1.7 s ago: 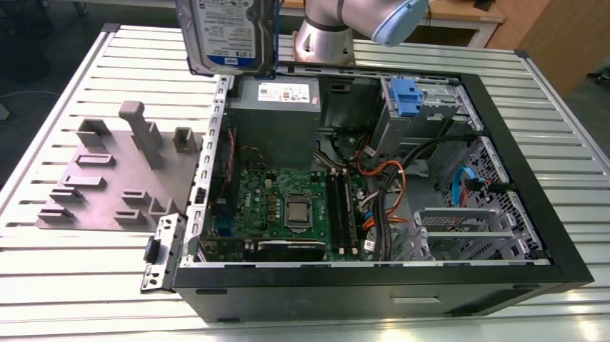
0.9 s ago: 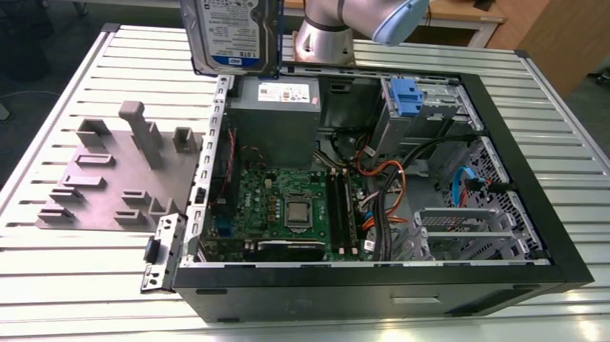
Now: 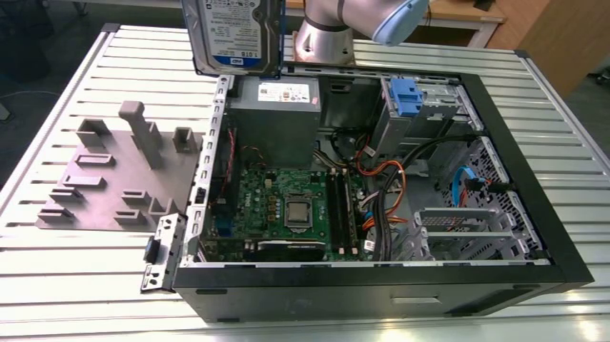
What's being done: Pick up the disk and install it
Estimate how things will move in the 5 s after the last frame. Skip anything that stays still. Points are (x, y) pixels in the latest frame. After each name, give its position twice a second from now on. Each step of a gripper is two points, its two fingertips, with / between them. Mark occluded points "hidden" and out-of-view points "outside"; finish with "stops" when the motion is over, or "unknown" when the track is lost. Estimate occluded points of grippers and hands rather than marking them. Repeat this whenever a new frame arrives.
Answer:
hard drive in blue caddy: (234, 13) (234, 13) (233, 18) (233, 25) (250, 27) (267, 30) (285, 33) (302, 35) (305, 45) (313, 53) (324, 59)
gripper: outside outside outside outside/(199, 3) outside/(218, 6) outside/(242, 9) outside/(262, 11) (275, 2)/(273, 15) (277, 13)/(275, 26) (279, 24)/(278, 39) (296, 29)/(296, 44)

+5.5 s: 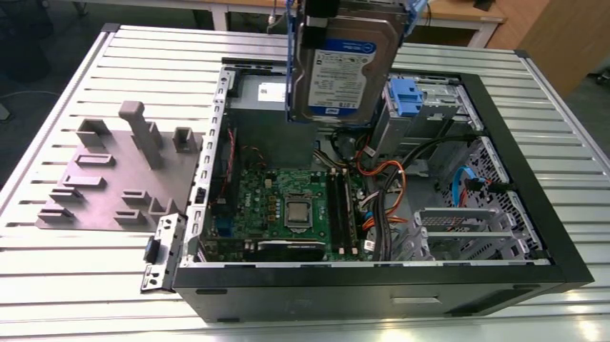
hard drive in blue caddy: (346, 63) (351, 65) (354, 66) (354, 66) (355, 73) (357, 81) (358, 88) (368, 92) (377, 97) (387, 101) (389, 102)
gripper: (314, 33)/(315, 48) (323, 36)/(324, 50) (323, 37)/(324, 52) (323, 38)/(324, 52) (323, 40)/(324, 55) (324, 49)/(325, 65) (326, 59)/(327, 77) (336, 69)/(338, 87) (353, 72)/(356, 90) stops

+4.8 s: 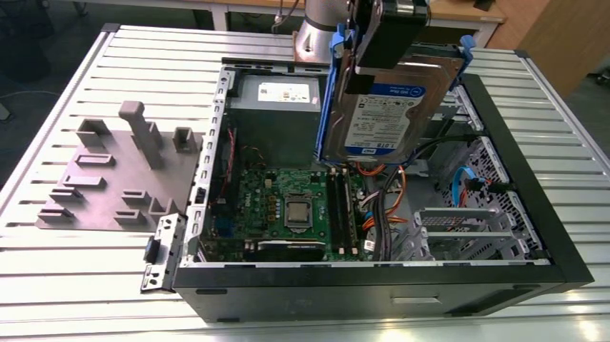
hard drive in blue caddy: (389, 102) (389, 102) (391, 107) (395, 115) (399, 123) (411, 128) (425, 133) (432, 140) (443, 145) (456, 148) (469, 151)
gripper: (355, 72)/(358, 91) (355, 73)/(358, 91) (356, 75)/(359, 94) (358, 84)/(361, 104) (361, 95)/(364, 115) (369, 99)/(374, 121) (387, 102)/(392, 123) (394, 110)/(400, 132) (400, 120)/(407, 143) (415, 123)/(423, 147) (431, 126)/(440, 149)

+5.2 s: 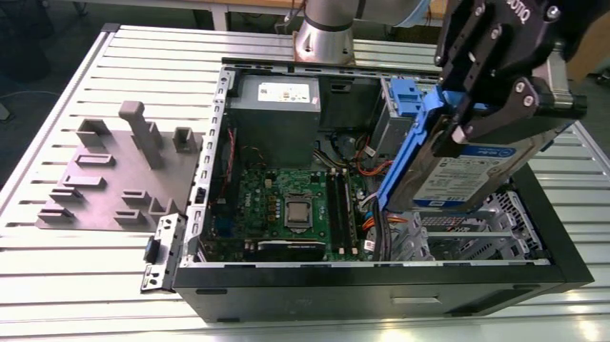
hard drive in blue caddy: (474, 152) (489, 154) (497, 157) (504, 161) (511, 164) (517, 167) (518, 167) (518, 167) (518, 168) (516, 170) (513, 173)
gripper: (438, 127)/(446, 150) (453, 129)/(462, 153) (464, 133)/(474, 156) (471, 136)/(482, 159) (477, 140)/(488, 163) (485, 143)/(497, 166) (486, 144)/(497, 166) (486, 144)/(497, 167) (487, 144)/(499, 167) (487, 148)/(499, 170) (486, 151)/(497, 174)

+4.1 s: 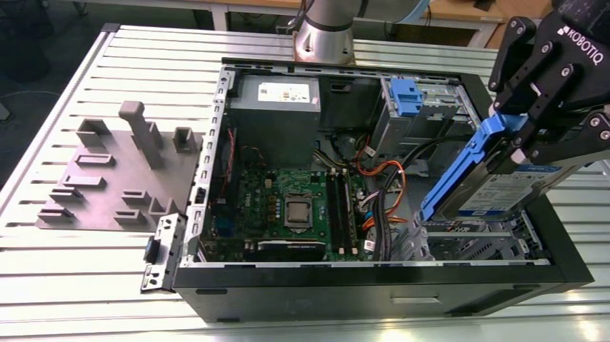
hard drive in blue caddy: (518, 168) (515, 171) (513, 174) (511, 176) (509, 179) (507, 180) (505, 181) (503, 183) (502, 185) (501, 185) (472, 218)
gripper: (488, 145)/(500, 167) (487, 148)/(498, 171) (485, 152)/(496, 174) (485, 154)/(496, 177) (484, 156)/(495, 178) (483, 158)/(493, 181) (481, 161)/(492, 183) (480, 163)/(490, 185) stops

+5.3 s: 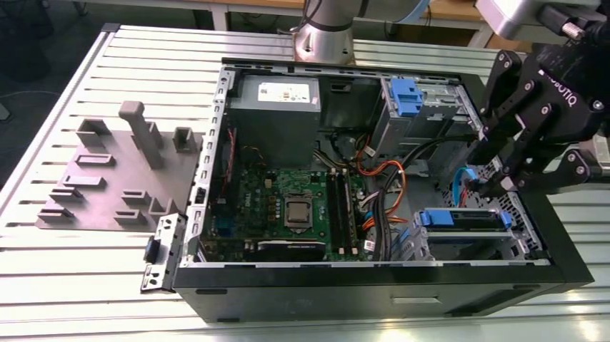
gripper: (478, 163)/(491, 191) (474, 168)/(486, 196) (470, 175)/(480, 199) (469, 188)/(472, 195) (466, 196)/(466, 196) (462, 200)/(462, 201) (458, 204)/(458, 205) stops

